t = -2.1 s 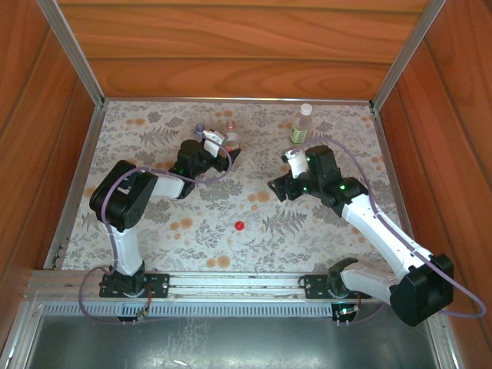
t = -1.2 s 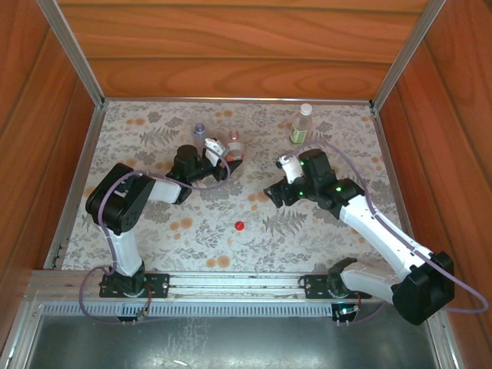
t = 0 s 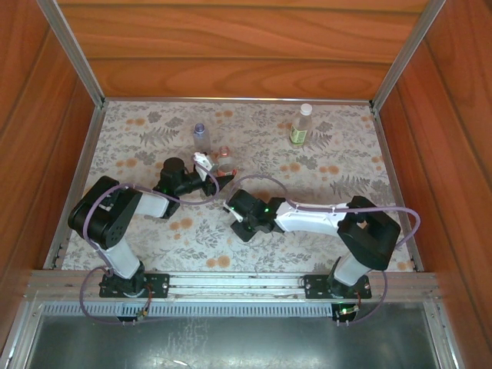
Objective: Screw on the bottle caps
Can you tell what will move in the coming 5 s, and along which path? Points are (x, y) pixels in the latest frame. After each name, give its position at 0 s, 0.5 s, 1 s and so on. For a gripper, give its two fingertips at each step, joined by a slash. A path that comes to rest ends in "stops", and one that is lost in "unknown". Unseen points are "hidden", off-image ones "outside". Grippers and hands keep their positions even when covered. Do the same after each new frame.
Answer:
robot's right gripper: (235, 231)/(245, 222) (235, 230)/(242, 224) (233, 228)/(240, 222) (233, 227)/(240, 221) (233, 227)/(240, 221) (233, 228)/(240, 221) (234, 228)/(241, 222) (235, 229)/(241, 223) (237, 228)/(243, 223) (240, 212)/(247, 206) (246, 193)/(255, 187)

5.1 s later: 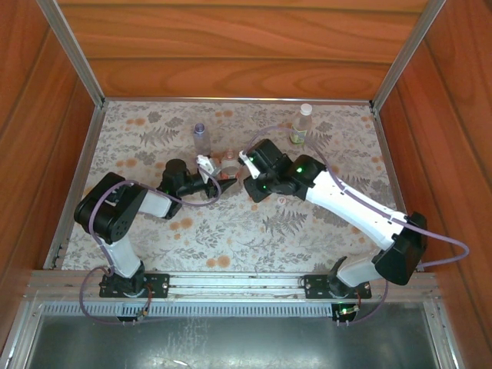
clear bottle with red label: (230, 171) (239, 177) (244, 180) stops
robot's left gripper: (230, 166)/(237, 181) (239, 172)/(245, 187) (246, 175)/(251, 190) stops
robot's right gripper: (247, 188)/(256, 182) (253, 164)/(262, 158) (246, 159)/(254, 153) (244, 163)/(253, 156) stops

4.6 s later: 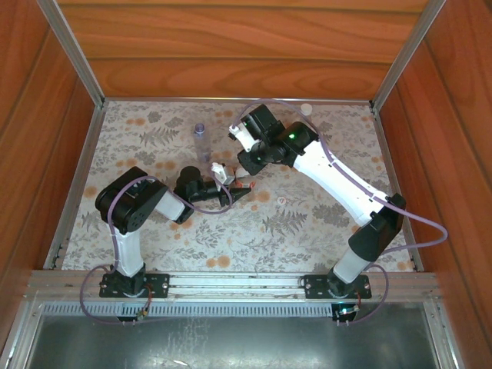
robot's right gripper: (242, 163)/(250, 157) (243, 165)/(251, 157) (241, 168)/(254, 156) (239, 163)/(256, 149) (246, 154)/(256, 148) (246, 157)/(254, 152) (246, 158)/(254, 154) (246, 157)/(255, 152) (247, 156)/(253, 153) (244, 158)/(255, 150) (242, 161)/(253, 150)

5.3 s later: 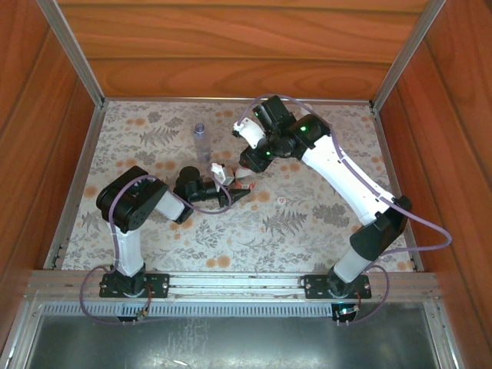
robot's left gripper: (246, 178)/(250, 191) (245, 178)/(249, 191) (245, 178)/(249, 191) (245, 178)/(249, 191) (245, 178)/(249, 191) (245, 178)/(249, 191) (245, 175)/(250, 187) (241, 170)/(249, 182) (241, 169)/(250, 180) (243, 171)/(251, 182) (244, 172)/(252, 183)
robot's right gripper: (242, 164)/(251, 154) (241, 166)/(249, 157) (241, 166)/(249, 157) (242, 166)/(250, 157) (243, 165)/(249, 158) (243, 164)/(250, 157) (243, 161)/(249, 154) (246, 157)/(254, 153) stops

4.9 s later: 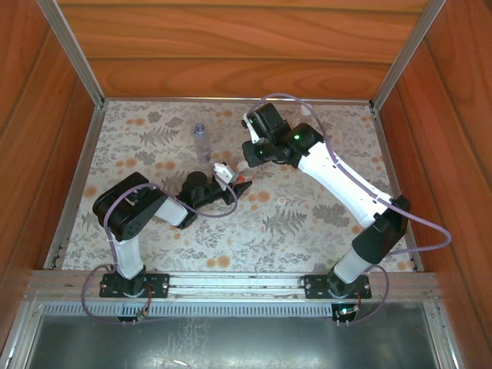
robot's right gripper: (246, 154)/(256, 150) (247, 157)/(257, 153) (244, 158)/(260, 152) (242, 158)/(264, 148) (248, 146)/(268, 141) (241, 149)/(260, 145) (240, 150)/(259, 146) (241, 151)/(254, 148) (242, 151)/(251, 149) stops

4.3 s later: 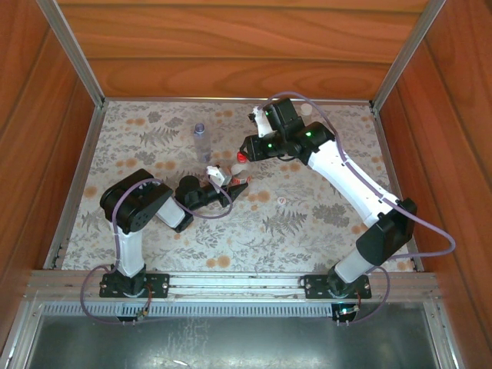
robot's right gripper: (241, 151)/(252, 149) (241, 152)/(249, 150) (242, 152)/(247, 151) (242, 153)/(247, 152) (243, 157)/(250, 156) (241, 147)/(248, 146) (241, 152)/(246, 151) (241, 152)/(246, 151) (242, 159)/(248, 158) (240, 147)/(247, 146) (242, 152)/(246, 151)

